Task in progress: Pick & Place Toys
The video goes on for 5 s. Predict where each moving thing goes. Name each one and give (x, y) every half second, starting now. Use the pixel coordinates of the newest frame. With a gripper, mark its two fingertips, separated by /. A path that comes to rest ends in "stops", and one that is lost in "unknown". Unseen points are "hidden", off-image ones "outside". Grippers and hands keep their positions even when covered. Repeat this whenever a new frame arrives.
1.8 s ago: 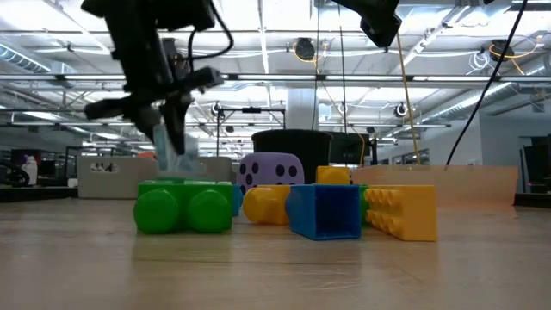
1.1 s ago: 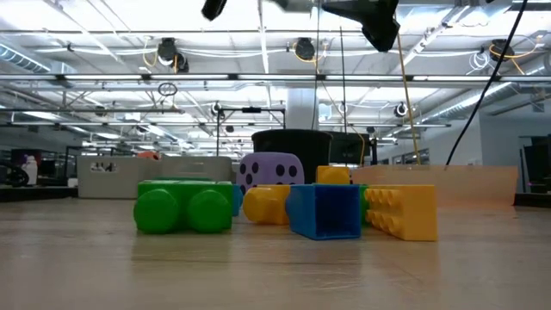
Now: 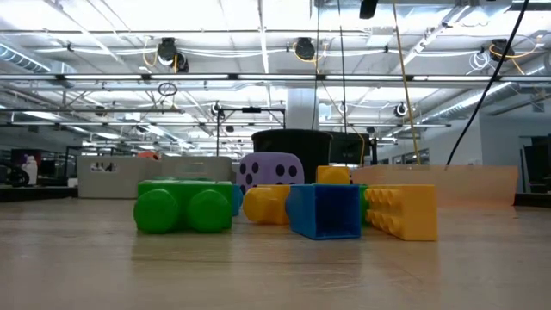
robot's left gripper: outside outside outside outside outside outside outside (294, 30)/(298, 22) (293, 40)/(298, 33) (295, 49)/(300, 43) (297, 47)/(301, 40)
robot's right gripper: outside outside outside outside outside outside outside/(303, 0) (300, 16)/(305, 43) (301, 43)/(314, 58) (294, 49)/(310, 59) (295, 51)/(312, 60)

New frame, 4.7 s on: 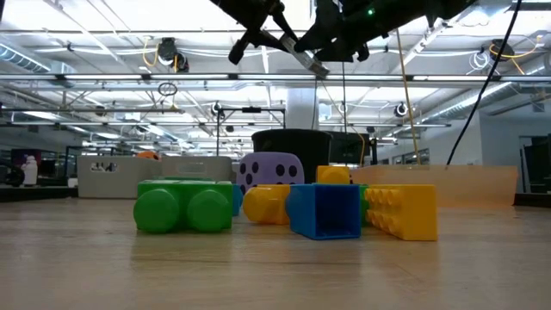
small light blue and white box: (305, 56) (307, 53) (307, 53) (308, 53) (311, 52) (323, 46) (360, 53) (395, 74) (416, 114) (427, 149) hidden
robot's left gripper: (296, 47)/(301, 41) (297, 45)/(302, 38) (297, 45)/(302, 38) (299, 42)/(304, 35) (299, 45)/(311, 22) (289, 35)/(301, 11) (258, 28)/(269, 7) (243, 29)/(254, 11) (249, 23)/(257, 2) stops
robot's right gripper: (294, 48)/(311, 59) (296, 52)/(313, 60) (298, 53)/(314, 59) (299, 53)/(315, 59) (299, 54)/(316, 60) (314, 45)/(332, 51) (343, 46)/(364, 48) (374, 85)/(400, 88) (394, 127)/(422, 127) (404, 160)/(432, 162) (402, 172)/(429, 174)

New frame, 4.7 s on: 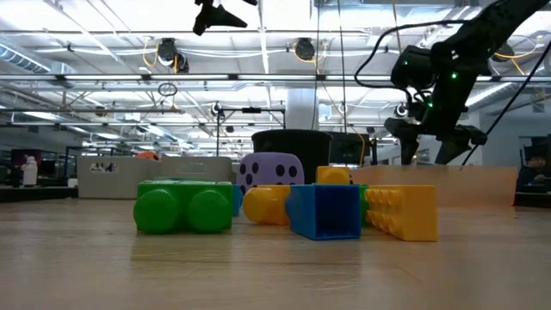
robot's right gripper: (404, 166)/(432, 169) (401, 182)/(428, 184) (399, 188)/(427, 189) (402, 189)/(429, 189) (401, 189)/(429, 188) (398, 187)/(426, 187) (402, 189)/(430, 189) (397, 189)/(427, 190) (395, 188)/(425, 189) (384, 157)/(412, 164) (343, 108)/(364, 126)

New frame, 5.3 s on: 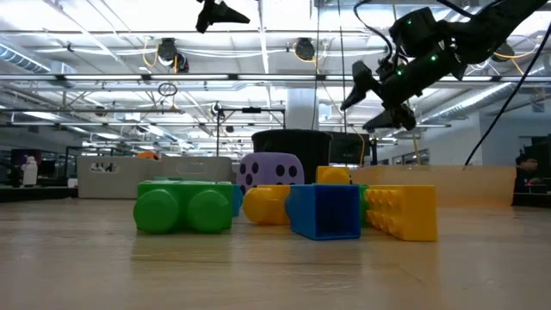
robot's left gripper: (251, 20)/outside (250, 21)/outside (251, 21)/outside (250, 21)/outside (250, 21)/outside (255, 7)/outside (248, 4)/outside (229, 69)/(239, 41) (229, 120)/(256, 94) (241, 121)/(255, 103) (252, 150)/(255, 140)
robot's right gripper: (342, 110)/(362, 127) (373, 149)/(402, 162) (375, 174)/(406, 186) (381, 181)/(412, 190) (377, 174)/(407, 184) (351, 122)/(374, 137) (332, 80)/(352, 100) (365, 88)/(370, 102) (410, 109)/(404, 130) (415, 106)/(407, 128) (409, 107)/(406, 130)

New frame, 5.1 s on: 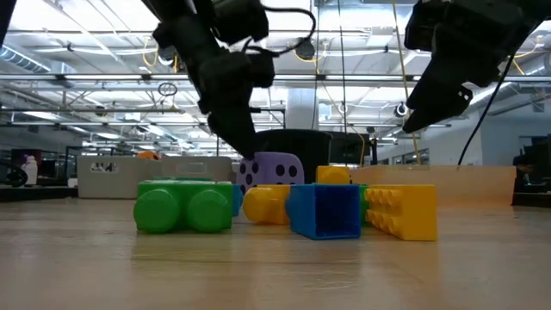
flat pale green toy: hidden hidden hidden hidden hidden hidden hidden (244, 114) (225, 60) (195, 79) (233, 58)
robot's left gripper: (254, 157)/(258, 148) (255, 188)/(255, 185) (258, 197)/(259, 198) (252, 204)/(252, 208) (246, 206)/(248, 209) (245, 208)/(247, 208) (235, 190)/(236, 187) (241, 111)/(245, 102) (217, 68)/(223, 57) (187, 84)/(197, 78) (225, 61)/(233, 50)
robot's right gripper: (407, 110)/(405, 132) (400, 113)/(402, 134) (400, 113)/(403, 135) (401, 114)/(404, 135) (401, 114)/(404, 135) (400, 113)/(404, 135) (398, 111)/(402, 134) (363, 76)/(374, 113) (347, 59)/(358, 101) (337, 41)/(347, 87) (319, 21)/(330, 70)

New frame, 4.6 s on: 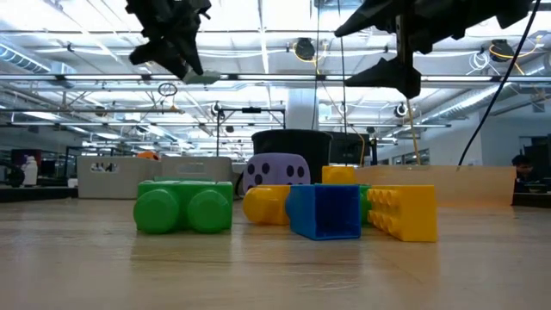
flat pale green toy: (201, 77) (241, 53) (277, 58) (288, 46) (300, 35) (300, 40) (313, 60) (315, 61) (311, 42) (306, 20) (302, 2)
robot's left gripper: (192, 83)/(202, 76) (232, 61)/(239, 49) (264, 66)/(271, 57) (287, 43)/(292, 35) (286, 43)/(291, 35) (286, 43)/(291, 35) (287, 42)/(293, 30) (287, 41)/(292, 28) (273, 18)/outside outside outside
robot's right gripper: (335, 38)/(345, 84) (317, 22)/(329, 70) (311, 27)/(323, 76) (310, 18)/(319, 67) (309, 29)/(316, 65) (310, 37)/(315, 61) (312, 48)/(313, 52) (310, 41)/(310, 41) (308, 7)/(308, 7) outside outside

